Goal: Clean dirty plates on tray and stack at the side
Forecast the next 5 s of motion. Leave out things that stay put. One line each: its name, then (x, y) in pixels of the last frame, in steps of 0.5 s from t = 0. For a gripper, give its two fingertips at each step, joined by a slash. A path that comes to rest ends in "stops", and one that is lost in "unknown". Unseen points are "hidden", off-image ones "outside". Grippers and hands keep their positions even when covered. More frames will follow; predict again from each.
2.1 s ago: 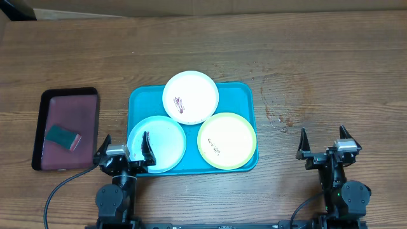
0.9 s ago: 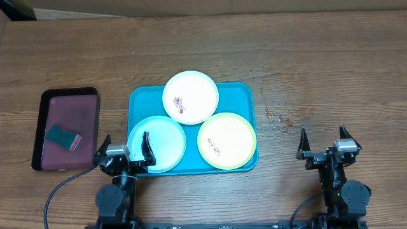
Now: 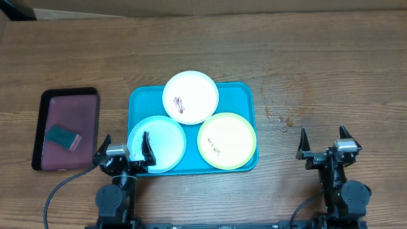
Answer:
robot's left gripper: (111, 136)/(144, 133) (111, 136)/(144, 133) (114, 123)/(151, 133) (101, 112)/(141, 114) (113, 111)/(149, 111) (58, 119)/(86, 95) (66, 140)/(81, 112) (57, 150)/(67, 124) (49, 147)/(60, 120) (61, 145)/(65, 136) (60, 152)/(72, 126)

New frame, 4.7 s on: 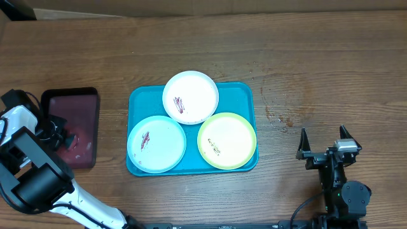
green and pink sponge: (63, 138) (64, 138) (65, 137) (65, 136) (65, 137) (64, 139) (64, 137) (65, 135) (68, 141) (70, 137) (72, 129)
robot's left gripper: (63, 140)/(64, 140) (65, 153)/(77, 126) (75, 142)/(77, 137) (53, 152)/(66, 126) (56, 144)/(59, 139) (67, 156)/(78, 129) (73, 143)/(77, 133) (59, 147)/(69, 128) (67, 144)/(67, 144) (49, 112)/(49, 111) (48, 113)/(48, 113)

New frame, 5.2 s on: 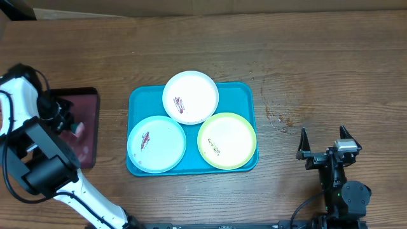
green and pink sponge: (72, 127) (57, 110) (52, 107) (50, 107) (47, 107) (44, 112) (42, 117) (46, 116) (50, 115) (58, 94) (133, 107)
robot's left gripper: (72, 129)/(73, 128) (50, 110)/(50, 110) (67, 97)/(67, 96) (59, 106)/(59, 106) (53, 109)/(53, 109) (53, 109)/(53, 108) (45, 128)/(45, 127) (52, 109)/(52, 108) (58, 121)/(58, 120) (49, 84)/(49, 84) (141, 100)/(141, 100)

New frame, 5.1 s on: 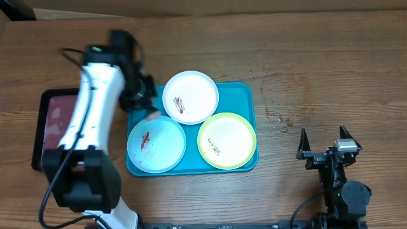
green and pink sponge: (151, 111) (167, 128) (168, 139) (169, 144) stops
robot's left gripper: (154, 108)/(154, 108) (166, 132)/(166, 132) (168, 135)/(168, 135) (164, 144)/(168, 143) (140, 135)/(168, 127) (94, 120)/(119, 95) (78, 132)/(97, 102) stops
robot's right gripper: (304, 128)/(341, 126) (304, 128)/(341, 126) (304, 128)/(341, 126) (304, 128)/(341, 126) (304, 128)/(341, 126) (304, 128)/(341, 126) (289, 154)/(333, 132) (285, 102)/(317, 74) (250, 98)/(256, 74) (263, 88)/(291, 90) (231, 91)/(257, 87)

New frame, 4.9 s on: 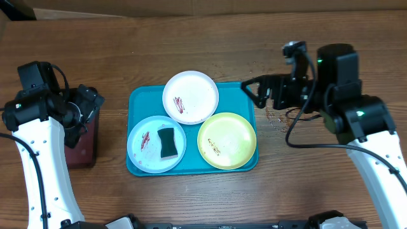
green and pink sponge: (167, 143) (167, 143) (167, 143) (167, 143) (168, 143) (169, 143) (169, 143) (169, 143) (168, 144) (159, 147) (140, 147)
robot's left gripper: (80, 133)/(99, 103) (80, 133)/(99, 103) (80, 133)/(99, 103) (81, 135)/(100, 106) (89, 132)/(110, 107) (126, 140)/(147, 125) (151, 137)/(168, 129) (159, 140)/(174, 134) (162, 143)/(173, 139) (160, 144)/(160, 144) (128, 146)/(128, 146)
robot's right gripper: (239, 87)/(264, 82) (208, 119)/(231, 116) (183, 127)/(196, 123) (183, 129)/(191, 127) (184, 135)/(191, 133) (186, 135)/(187, 134) (185, 136)/(187, 135) (185, 136)/(187, 136) stops

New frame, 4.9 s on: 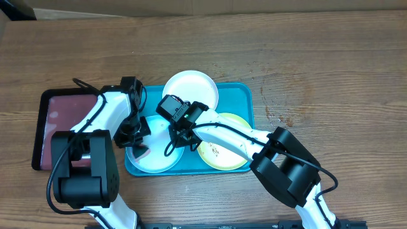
green and pink sponge: (139, 150) (142, 136) (137, 131) (128, 134) (115, 137) (88, 140) (72, 140) stops
light blue plate: (155, 144) (156, 144) (157, 144) (160, 143) (162, 139) (164, 119) (163, 105) (159, 105) (160, 104) (182, 81) (286, 63)
robot's left gripper: (131, 146)/(132, 146) (120, 126)/(120, 126) (158, 135)/(158, 134) (149, 140)/(149, 140) (110, 123)/(110, 123) (69, 135)/(69, 134) (63, 138)/(64, 138) stops
robot's right gripper: (184, 138)/(186, 138) (185, 138)/(185, 138) (187, 135)/(188, 135) (188, 133)/(188, 133) (190, 133)/(190, 133) (174, 108)/(174, 108) (180, 87)/(180, 87) (170, 89)/(170, 89) (171, 92)/(171, 92) (216, 72)/(216, 72) (318, 69)/(318, 69)

